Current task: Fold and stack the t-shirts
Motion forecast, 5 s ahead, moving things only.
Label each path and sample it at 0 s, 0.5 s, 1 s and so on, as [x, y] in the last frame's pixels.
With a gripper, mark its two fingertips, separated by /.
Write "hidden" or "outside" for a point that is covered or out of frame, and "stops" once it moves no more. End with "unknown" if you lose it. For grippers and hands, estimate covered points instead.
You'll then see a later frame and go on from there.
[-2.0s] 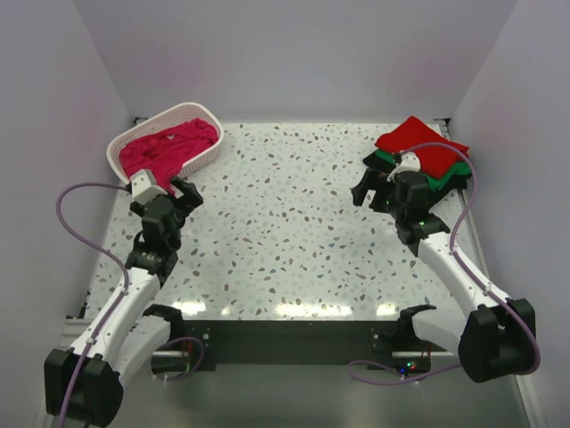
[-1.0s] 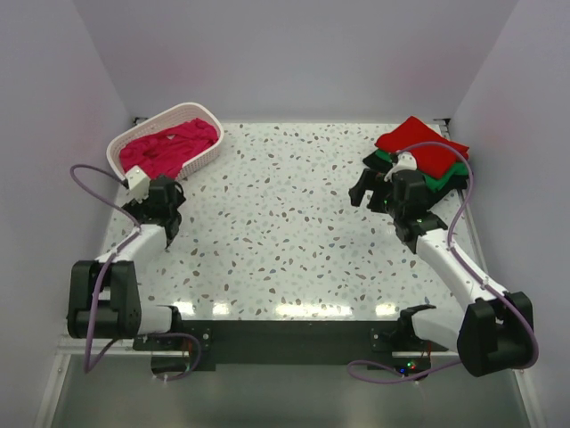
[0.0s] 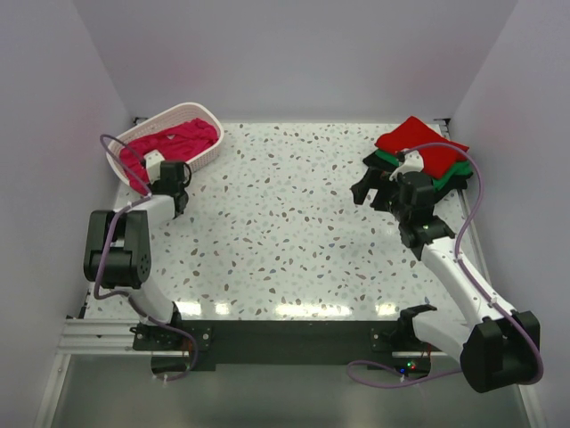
pink t-shirt: [164, 154] [168, 149] [183, 161] [193, 169] [193, 169] [194, 169] [196, 169] [206, 155] [264, 181] [289, 198] [289, 198]
robot's left gripper: [164, 197]/[164, 197] [157, 164]/[157, 164] [165, 101]/[169, 100] [222, 66]/[230, 69] [174, 162]/[194, 155] [182, 180]/[198, 174] [187, 169]/[187, 169] [209, 131]/[209, 131] [264, 116]/[273, 125] [239, 209]/[255, 209] [233, 205]/[252, 205]
robot's right gripper: [353, 187]/[380, 190] [354, 187]/[381, 190] [354, 188]/[381, 192] [353, 189]/[381, 193] [351, 188]/[378, 192] [349, 190]/[376, 194] [349, 191]/[376, 194] [349, 191]/[376, 195] [350, 190]/[376, 193] [344, 196]/[370, 200] [327, 202]/[351, 203]

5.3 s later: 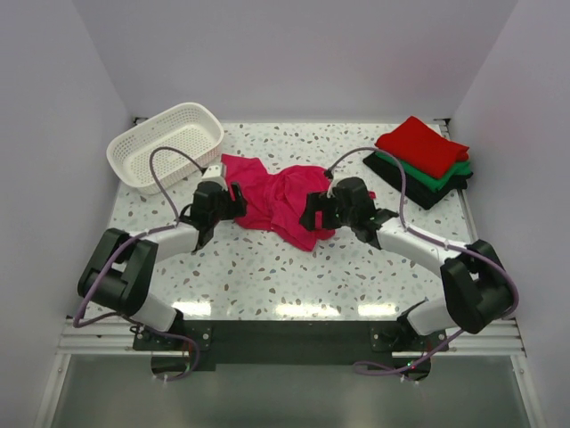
robot's left gripper: [226, 203]/[245, 202] [224, 204]/[243, 203] [231, 205]/[245, 205] [235, 199]/[235, 199] [219, 195]/[219, 195] [222, 170]/[222, 170] [232, 117]/[233, 117] [223, 144]/[240, 142] [231, 207]/[246, 206] [237, 206]/[251, 205] [234, 190]/[234, 190]
robot's right gripper: [301, 220]/[323, 216] [295, 245]/[315, 242] [307, 247]/[311, 247] [339, 220]/[339, 220] [377, 222]/[377, 222] [353, 231]/[353, 231] [301, 270]/[309, 266] [313, 210]/[335, 209] [340, 186]/[360, 189] [345, 189]/[356, 190] [360, 182]/[360, 182]

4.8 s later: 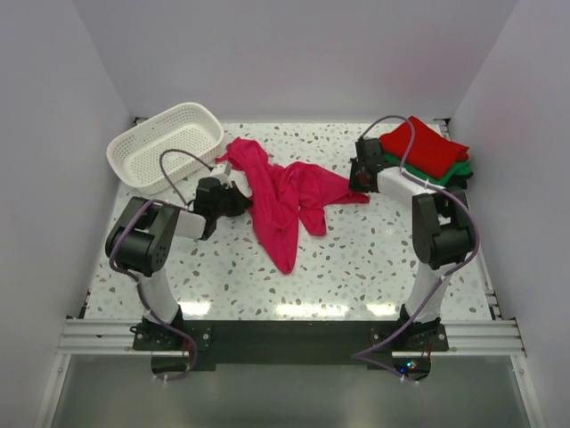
pink t-shirt: [285, 197] [279, 187] [291, 192] [293, 197] [291, 207] [304, 208] stops
robot's left gripper: [250, 201]/[250, 201] [215, 166]/[215, 166] [199, 158]/[199, 158] [167, 148]/[167, 148] [202, 145]/[206, 144] [201, 191]/[212, 189] [203, 228]/[210, 226] [206, 231]/[211, 230] [213, 220]/[213, 220] [210, 175]/[210, 175] [211, 179]/[211, 179]
robot's right gripper: [354, 188]/[354, 188] [374, 178]/[374, 178] [396, 187]/[396, 187] [431, 179]/[431, 179] [417, 170]/[418, 170] [391, 168]/[414, 175] [384, 168]/[407, 175] [383, 168]/[406, 175] [360, 175]/[383, 179] [359, 229]/[381, 231] [367, 252]/[383, 255]

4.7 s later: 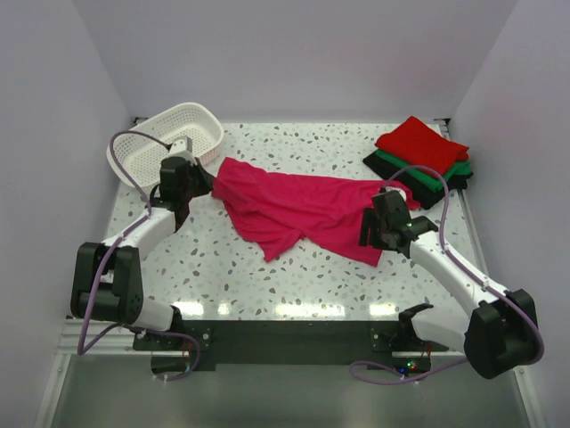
pink t-shirt: [308, 208] [308, 208] [308, 208] [309, 209] [309, 209] [309, 209] [296, 204] [278, 199] [271, 189] [276, 157] [262, 165]
robot's left gripper: [212, 177]/[212, 177] [210, 178]/[210, 178] [209, 177]/[209, 177] [208, 176]/[208, 176] [207, 177]/[207, 177] [207, 177]/[207, 177] [192, 163]/[192, 163] [141, 109]/[141, 109] [180, 92]/[180, 92] [131, 56]/[131, 56] [45, 29]/[45, 29]
robot's right gripper: [363, 241]/[384, 244] [366, 254]/[381, 257] [372, 260]/[375, 261] [377, 265]/[378, 265] [373, 264]/[386, 268] [373, 266]/[373, 266] [376, 212]/[376, 212] [402, 160]/[402, 160] [383, 138]/[383, 138] [424, 118]/[424, 118] [465, 114]/[465, 114]

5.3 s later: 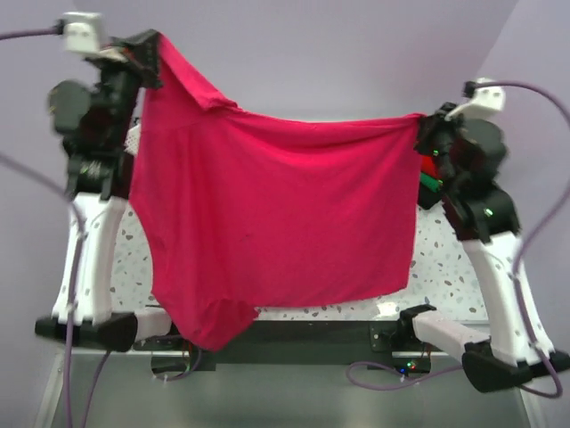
pink t-shirt: [269, 205] [297, 239] [297, 239] [296, 232] [294, 223] [293, 215] [293, 215] [293, 214] [293, 207] [291, 196] [290, 191]
robot's left gripper: [156, 31]/[156, 31] [225, 123]/[242, 124] [233, 190]/[251, 190] [240, 207]/[257, 207] [240, 187]/[257, 186] [241, 171]/[259, 170] [229, 178]/[248, 177] [221, 213]/[240, 212] [224, 198]/[242, 196] [228, 178]/[246, 175] [217, 195]/[237, 193]
robot's right gripper: [423, 117]/[423, 117] [380, 154]/[403, 159] [348, 183]/[371, 186] [330, 211]/[352, 213] [325, 196]/[347, 199] [321, 180]/[343, 183] [320, 192]/[342, 194] [320, 219]/[342, 221] [317, 206]/[339, 208] [316, 185]/[338, 188] [315, 189]/[337, 191]

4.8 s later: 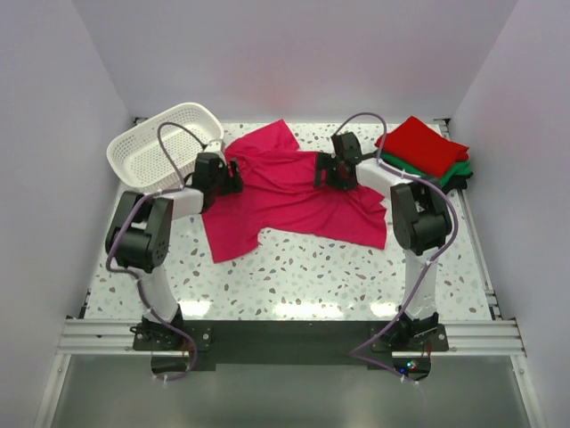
robot's left gripper: [223, 184]/[242, 182] [203, 230]/[220, 226] [202, 257]/[215, 253] [215, 255]/[215, 255] [219, 250]/[219, 250] [227, 248]/[227, 248] [227, 248]/[227, 248] [227, 249]/[227, 249] [225, 246]/[225, 246] [212, 237]/[212, 237] [207, 231]/[207, 231]
robot's right gripper: [315, 186]/[337, 188] [317, 189]/[338, 191] [319, 191]/[341, 193] [320, 192]/[341, 195] [343, 206]/[367, 210] [374, 246]/[389, 250] [374, 247]/[386, 250] [378, 247]/[388, 250] [380, 245]/[380, 245] [370, 261]/[370, 261] [370, 263]/[370, 263]

